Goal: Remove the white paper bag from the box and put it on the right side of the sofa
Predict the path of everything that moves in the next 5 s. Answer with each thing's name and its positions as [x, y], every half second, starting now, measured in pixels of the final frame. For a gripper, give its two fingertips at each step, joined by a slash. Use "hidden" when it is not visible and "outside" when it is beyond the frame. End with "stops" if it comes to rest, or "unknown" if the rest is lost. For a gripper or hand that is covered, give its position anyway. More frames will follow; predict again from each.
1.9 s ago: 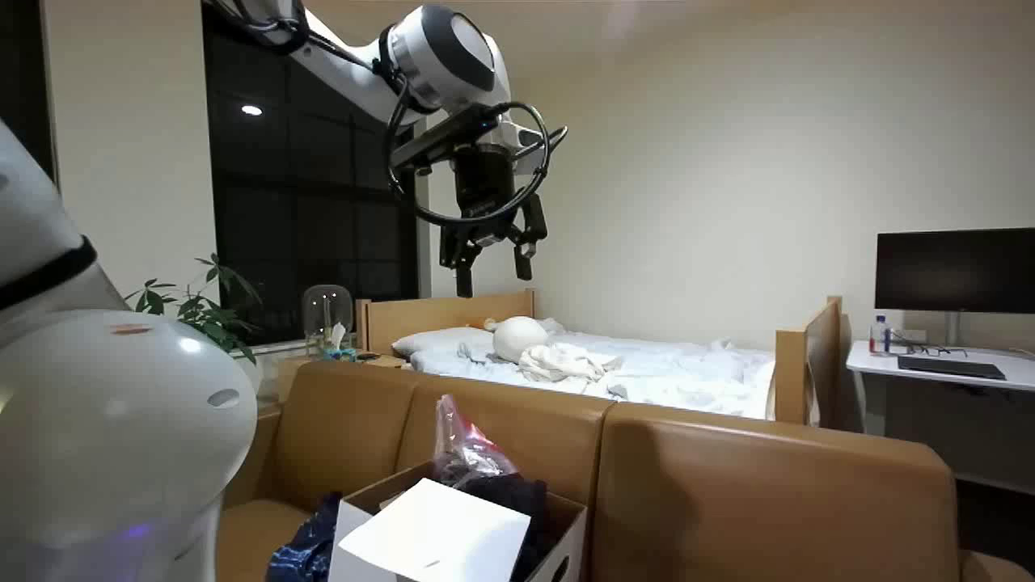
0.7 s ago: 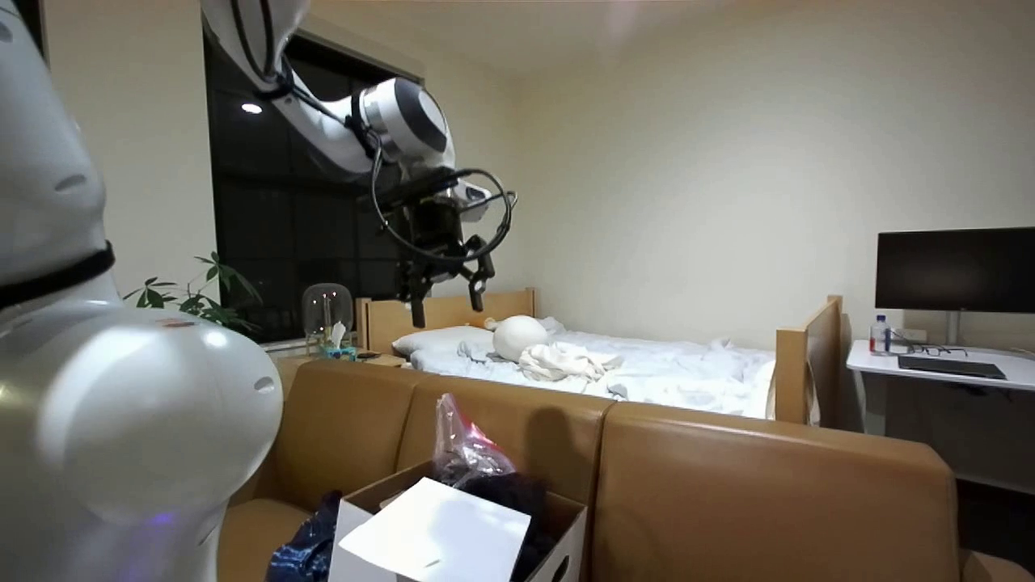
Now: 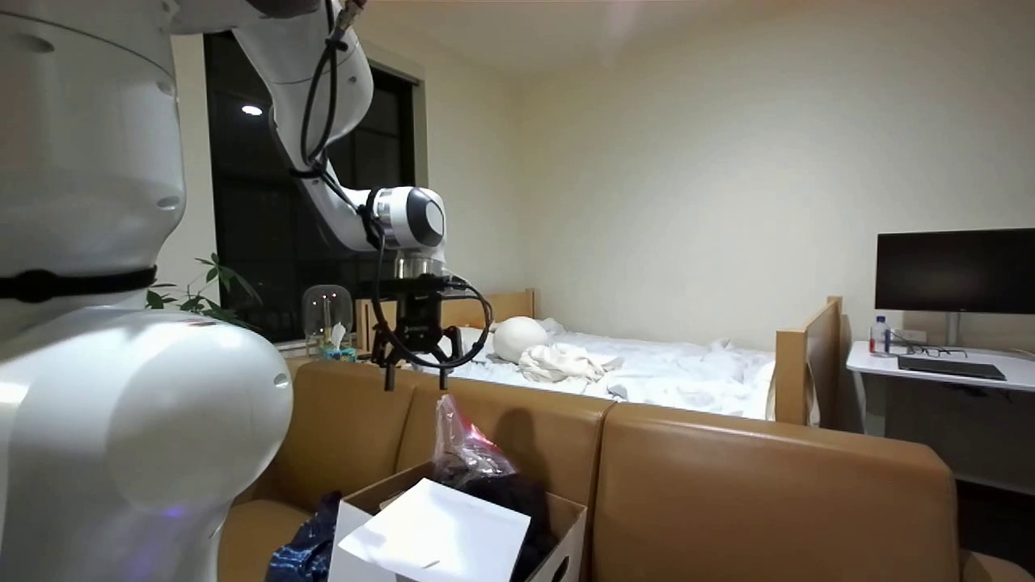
white paper bag: [435, 538] [435, 538] [435, 538] [435, 538] [435, 538] [435, 538] [449, 535] [463, 529] [478, 520] [487, 505] [521, 490]
gripper: [442, 389]/[392, 391] [426, 427]/[375, 429] [389, 492]/[338, 501] [412, 469]/[371, 491] [407, 507]/[364, 530] [406, 518]/[370, 541] [411, 498]/[389, 527] [415, 493]/[406, 511] [430, 496]/[427, 502] [434, 471]/[433, 475] [471, 431]/[469, 434]

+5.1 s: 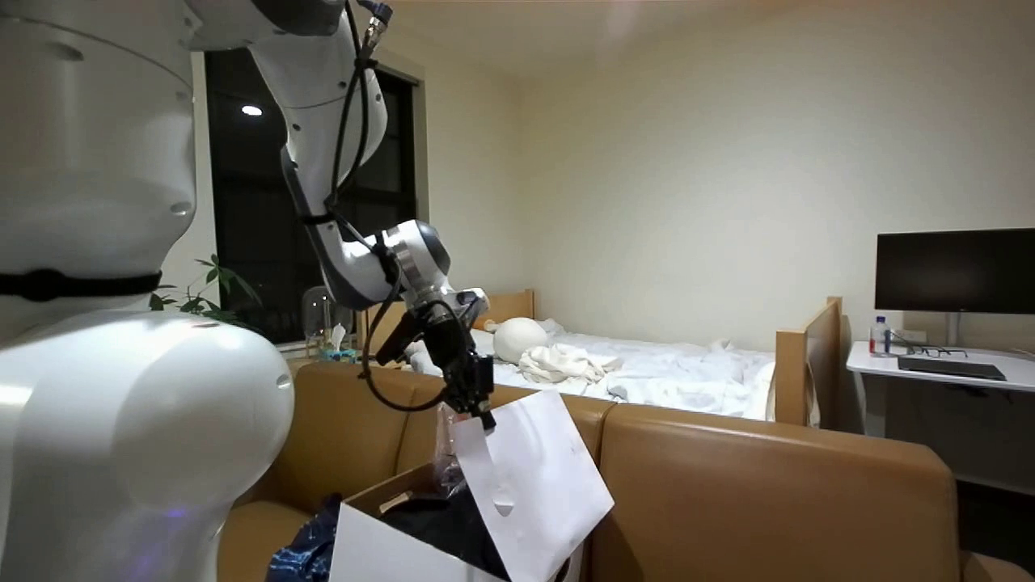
white paper bag: [532, 487] [603, 487] [673, 488] [742, 490] [788, 515] [819, 532] [834, 541] [946, 561] [1006, 571] [951, 569] [939, 571]
gripper: [492, 426]/[489, 428] [562, 443]/[557, 444] [672, 386]/[665, 387] [720, 389]/[713, 391] [740, 404]/[733, 406] [818, 484]/[810, 485] [820, 472]/[811, 473] [933, 532]/[922, 533] [1023, 538]/[1010, 538] [939, 570]/[928, 569] outside

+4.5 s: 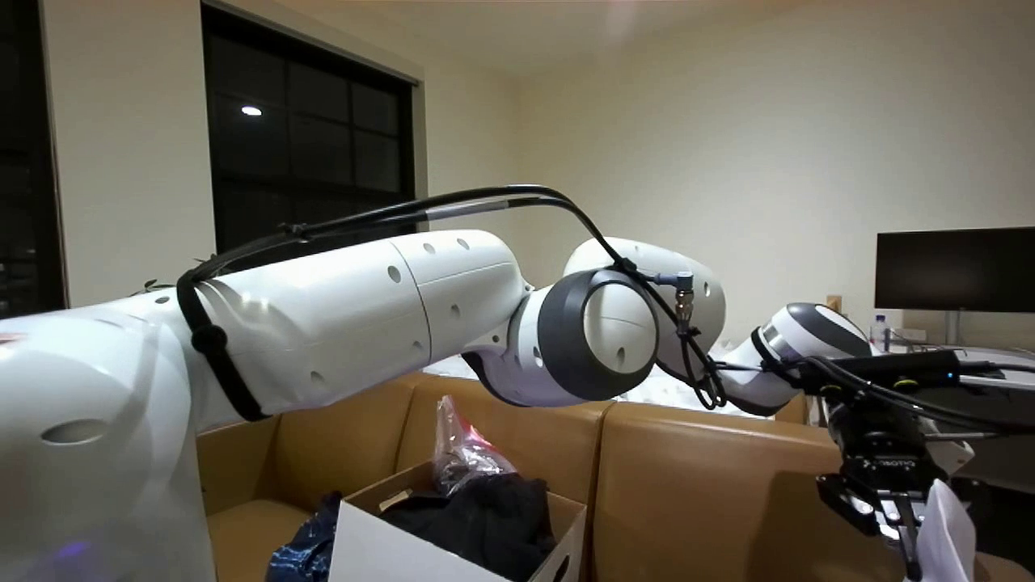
white paper bag: [948, 569] [938, 571] [928, 573] [907, 575] [863, 577] [819, 579] [792, 580] hidden hidden hidden hidden
gripper: [936, 573]/[925, 572] outside outside [918, 564]/[907, 563] [872, 530]/[863, 529] [829, 521]/[793, 508] [791, 498]/[734, 468] [771, 482]/[716, 448] [775, 475]/[716, 442] [820, 482]/[752, 446] [844, 441]/[772, 409]

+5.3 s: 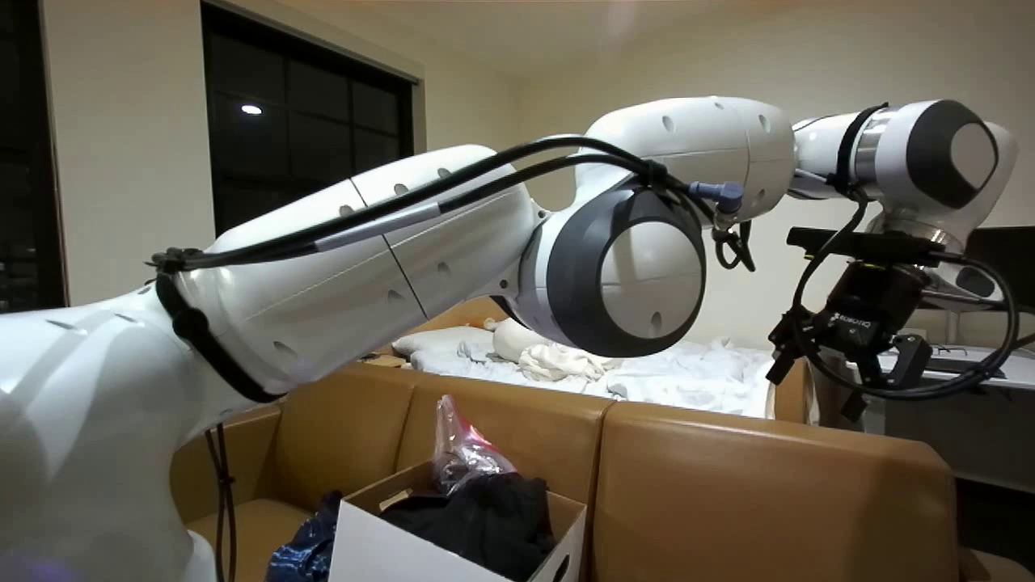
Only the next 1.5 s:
gripper: [845, 420]/[776, 388] [851, 417]/[788, 386] [801, 395]/[755, 374] [765, 370]/[727, 353]

